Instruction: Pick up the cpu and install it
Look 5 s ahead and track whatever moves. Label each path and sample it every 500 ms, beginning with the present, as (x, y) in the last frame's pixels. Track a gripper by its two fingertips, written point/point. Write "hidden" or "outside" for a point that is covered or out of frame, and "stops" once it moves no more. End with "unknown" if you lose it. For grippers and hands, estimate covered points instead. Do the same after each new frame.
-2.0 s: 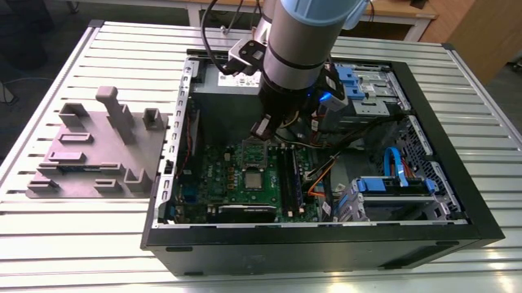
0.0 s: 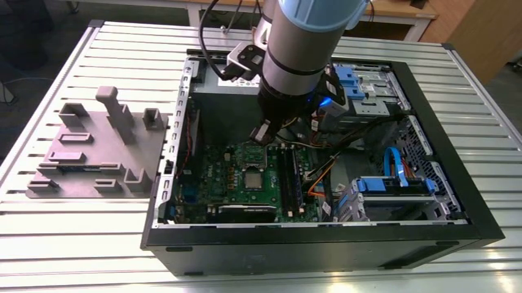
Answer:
gripper: (269, 140)/(269, 141) (269, 141)/(269, 141) (269, 142)/(269, 142) (269, 143)/(269, 143) (270, 145)/(269, 145) (270, 147)/(269, 147) (269, 149)/(269, 149) stops

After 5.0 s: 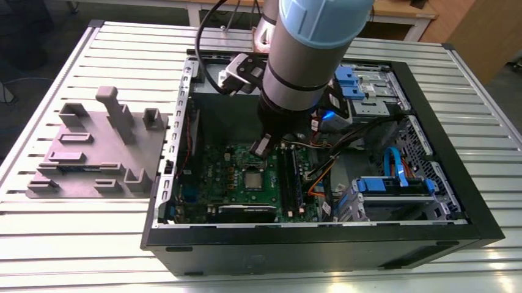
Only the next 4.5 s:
metal CPU socket retention plate: (254, 162) (253, 175) (253, 180) stops
gripper: (270, 152)/(270, 152) (270, 152)/(270, 153) (270, 152)/(270, 153) (270, 152)/(270, 153) (270, 153)/(270, 154) (270, 156)/(269, 157) (264, 157)/(264, 157) (263, 159)/(262, 159) stops

